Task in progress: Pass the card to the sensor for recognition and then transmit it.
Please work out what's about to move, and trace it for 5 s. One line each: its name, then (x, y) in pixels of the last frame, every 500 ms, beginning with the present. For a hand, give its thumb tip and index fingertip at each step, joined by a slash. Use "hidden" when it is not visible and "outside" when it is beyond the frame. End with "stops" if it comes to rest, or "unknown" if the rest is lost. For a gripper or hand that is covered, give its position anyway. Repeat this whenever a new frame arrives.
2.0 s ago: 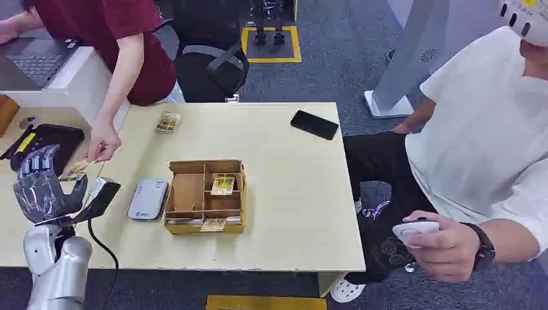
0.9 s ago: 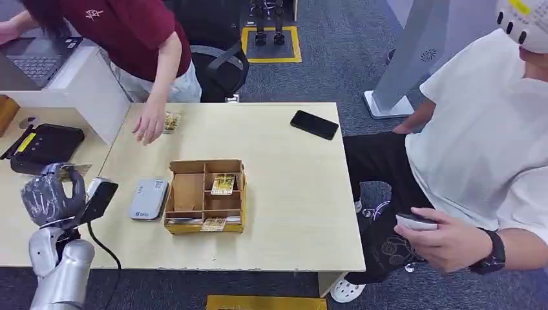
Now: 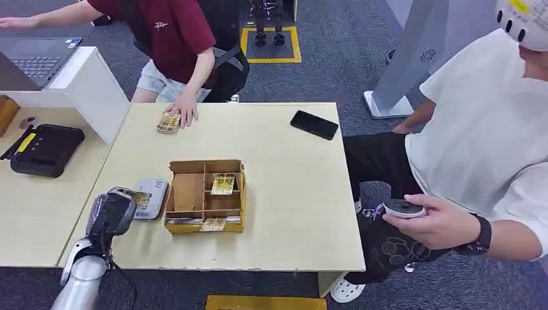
yellow printed card: (137, 200) (141, 181) (148, 187) (148, 189) (156, 188) (146, 164) (126, 168) (119, 179) (123, 182) (128, 186) (128, 187)
grey card reader: (148, 199) (148, 199) (145, 199) (141, 198) (140, 198) (137, 198) (134, 198) (134, 198) (135, 198) (140, 201) (140, 202)
white VR controller: (411, 215) (383, 216) (377, 229) (383, 222) (408, 201) (390, 218) (384, 247) (390, 251) (390, 244) (379, 249) (377, 246)
robot hand: (131, 202)/(127, 192) (133, 182)/(127, 172) (141, 186)/(136, 176) (143, 188)/(138, 179) (150, 185)/(145, 175) (137, 166)/(131, 157) (116, 167)/(111, 158) (110, 176)/(104, 167) (115, 179)/(109, 171) (121, 182)/(115, 174) (123, 186)/(118, 178)
human hand on the left: (165, 111)/(171, 116) (166, 110)/(171, 117) (163, 110)/(172, 116) (161, 112)/(172, 116) (160, 111)/(170, 116) (160, 110)/(170, 116) (157, 107)/(163, 114) (170, 113)/(175, 119) (184, 117)/(190, 125) stops
human hand on the right: (405, 197)/(383, 217) (377, 200)/(359, 218) (369, 214)/(353, 233) (377, 206)/(359, 225) (404, 184)/(379, 202) (385, 200)/(364, 221) (377, 231)/(360, 255) (382, 235)/(365, 259) (382, 228)/(365, 251) (369, 235)/(356, 256) (368, 231)/(353, 252)

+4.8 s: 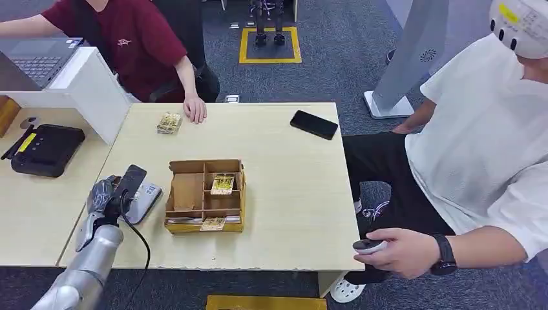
yellow printed card: (128, 188) (128, 187) (120, 160) (95, 126) (81, 109) (98, 105) (130, 111) (164, 124) stops
white VR controller: (377, 250) (378, 240) (364, 199) (341, 178) (334, 175) (364, 176) (436, 160) (525, 134) (488, 148) (452, 161) (447, 165)
robot hand: (122, 185)/(117, 177) (124, 187)/(119, 179) (110, 162)/(104, 153) (84, 131)/(76, 121) (71, 116)/(62, 105) (81, 118)/(54, 97) (104, 128)/(66, 90) (131, 142)/(96, 86) (167, 191)/(149, 141) (204, 241)/(202, 195) (204, 237)/(204, 193)
human hand on the left: (187, 114)/(192, 122) (187, 114)/(192, 122) (187, 113)/(193, 121) (152, 98)/(159, 108) (109, 98)/(114, 105) (110, 99)/(112, 105) (138, 104)/(142, 111) (170, 116)/(177, 125) (163, 117)/(170, 125) (156, 118)/(163, 125) (156, 118)/(163, 126)
human hand on the right: (366, 235)/(354, 257) (370, 225)/(353, 244) (354, 182)/(338, 201) (330, 160)/(316, 179) (323, 158)/(310, 177) (358, 157)/(337, 175) (429, 143)/(408, 153) (514, 120)/(500, 119) (480, 136)/(466, 136) (446, 152)/(432, 152) (442, 156)/(427, 157)

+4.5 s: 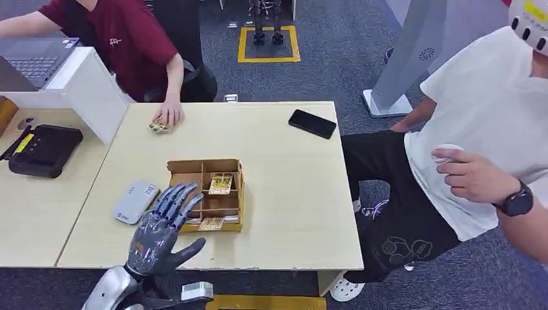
yellow printed card: (160, 125) (161, 125) (163, 125) (164, 125) (164, 123) (165, 114) (182, 129) (209, 178) (215, 213) (216, 218) (216, 220)
yellow printed card: (211, 224) hidden hidden hidden hidden hidden hidden (172, 224) (172, 224) hidden hidden
white VR controller: (452, 161) (447, 165) (442, 170) (436, 175) (423, 183) (424, 185) (433, 187) (446, 187) stops
robot hand: (204, 241)/(202, 195) (204, 237)/(204, 193) (204, 234)/(205, 191) (204, 231)/(206, 189) (202, 222)/(202, 183) (199, 220)/(200, 181) (194, 219)/(192, 179) (185, 220)/(181, 180) (181, 227)/(179, 186) (179, 218)/(179, 206) (178, 217)/(178, 211)
human hand on the left: (156, 118)/(163, 125) (156, 118)/(163, 126) (156, 117)/(163, 127) (157, 116)/(164, 128) (157, 115)/(163, 126) (158, 109)/(164, 117) (180, 123)/(183, 129) (212, 166)/(214, 176) (210, 201)/(217, 213) (217, 213)/(212, 228) (219, 200)/(211, 216)
human hand on the right: (446, 152)/(432, 152) (442, 156)/(427, 157) (438, 160)/(422, 162) (431, 165)/(416, 168) (419, 175)/(403, 178) (420, 176)/(404, 180) (428, 178)/(413, 182) (440, 178)/(425, 182) (440, 180)/(426, 185) stops

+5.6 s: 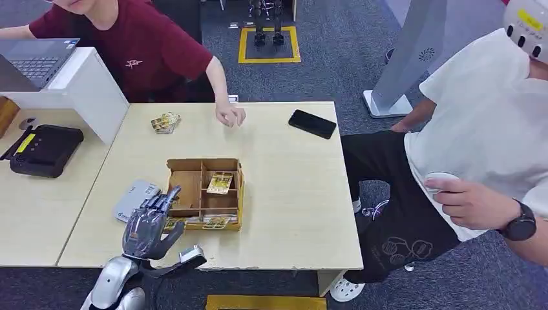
yellow printed card: (216, 223) (215, 247) (217, 250) (221, 279) hidden (279, 271) stops
cardboard box with dividers: (203, 194) (197, 209) (203, 204) (208, 189) (205, 178) stops
yellow printed card: (171, 224) (171, 244) (179, 249) (195, 256) stops
yellow printed card: (220, 183) (213, 213) (217, 197) (223, 175) (223, 162) (223, 164) (214, 180) (220, 202) stops
yellow printed card: (164, 122) (164, 122) (164, 122) (164, 122) (164, 122) (164, 122) (164, 122) (164, 122) (164, 122) (160, 128) (149, 160)
white VR controller: (445, 188) (446, 186) (450, 183) (458, 174) (477, 169) (511, 168) (503, 169) (496, 167) (489, 167) (477, 163) (451, 161)
robot hand: (181, 223)/(180, 188) (184, 235)/(178, 198) (185, 236)/(179, 194) (184, 237)/(181, 195) (184, 229)/(173, 187) (180, 220)/(146, 177) (170, 215)/(126, 174) (172, 215)/(129, 174) (179, 223)/(148, 180) (192, 244)/(182, 202) (211, 256)/(218, 221)
human hand on the left: (220, 118)/(231, 126) (186, 121)/(185, 132) (158, 178)/(172, 179) (168, 160)/(184, 158) (173, 147)/(188, 151) (215, 165)/(223, 171) (196, 186)/(208, 187) (211, 202)/(222, 205) (169, 171)/(174, 178) (149, 134)/(157, 142) (138, 155)/(153, 165)
human hand on the right: (439, 179)/(424, 183) (441, 178)/(426, 181) (445, 175)/(430, 179) (452, 167)/(437, 169) (472, 162)/(456, 163) (510, 160)/(495, 161) (500, 159)/(485, 160) (492, 158)/(477, 159) (482, 158)/(467, 159) (471, 154)/(456, 155) (448, 153)/(432, 153)

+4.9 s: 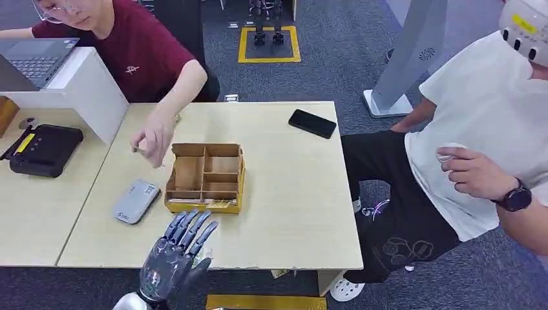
cardboard box with dividers: (205, 178) (205, 178) (204, 181) (203, 185) (201, 190) (200, 192) stops
yellow printed card: (220, 204) (220, 204) (219, 207) (217, 212) (216, 216) (215, 219) (214, 220) (210, 216) (181, 185) (148, 144) (133, 124)
yellow printed card: (145, 152) (169, 189) (177, 207) (174, 211) (172, 216) (171, 218) stops
white VR controller: (456, 159) (434, 168) (426, 171) (428, 171) (431, 171) (434, 170) (439, 168) (457, 161) (477, 147) (433, 158) (418, 165)
robot hand: (209, 259)/(216, 224) (218, 248)/(226, 210) (221, 242)/(227, 203) (220, 240)/(224, 199) (220, 237)/(220, 196) (217, 233)/(217, 200) (214, 228)/(215, 209) (207, 221)/(210, 213) (178, 189)/(180, 180) (142, 145)/(143, 135) (128, 127)/(129, 116)
human hand on the left: (134, 147)/(147, 158) (157, 185)/(174, 196) (165, 193)/(182, 201) (164, 181)/(177, 186) (163, 170)/(172, 170) (172, 158)/(181, 157) (188, 147)/(198, 145) (202, 138)/(212, 137) (204, 140)/(215, 141) (175, 127)/(189, 136) (134, 119)/(137, 132)
human hand on the right: (452, 151)/(437, 151) (430, 160)/(415, 162) (423, 164)/(407, 166) (425, 164)/(410, 166) (427, 164)/(412, 166) (431, 163)/(415, 165) (436, 162)/(420, 164) (454, 155)/(439, 157) (477, 140)/(461, 143) (434, 151)/(419, 156) (419, 159)/(403, 164)

